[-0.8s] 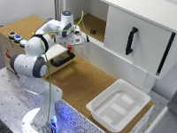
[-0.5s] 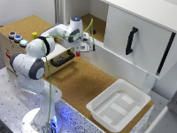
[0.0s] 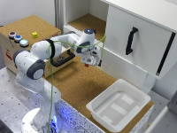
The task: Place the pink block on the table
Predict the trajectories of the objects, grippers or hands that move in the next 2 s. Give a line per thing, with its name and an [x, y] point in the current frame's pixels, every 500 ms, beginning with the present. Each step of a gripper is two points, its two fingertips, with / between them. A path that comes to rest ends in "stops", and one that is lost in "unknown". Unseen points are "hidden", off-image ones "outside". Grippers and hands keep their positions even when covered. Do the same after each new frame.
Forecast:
pink block: [87, 65] [92, 75] hidden hidden [100, 84]
gripper: [90, 61]/[86, 60] [95, 71]/[92, 70] [98, 78]/[95, 77] [101, 81]/[98, 79] [102, 79]/[96, 76]

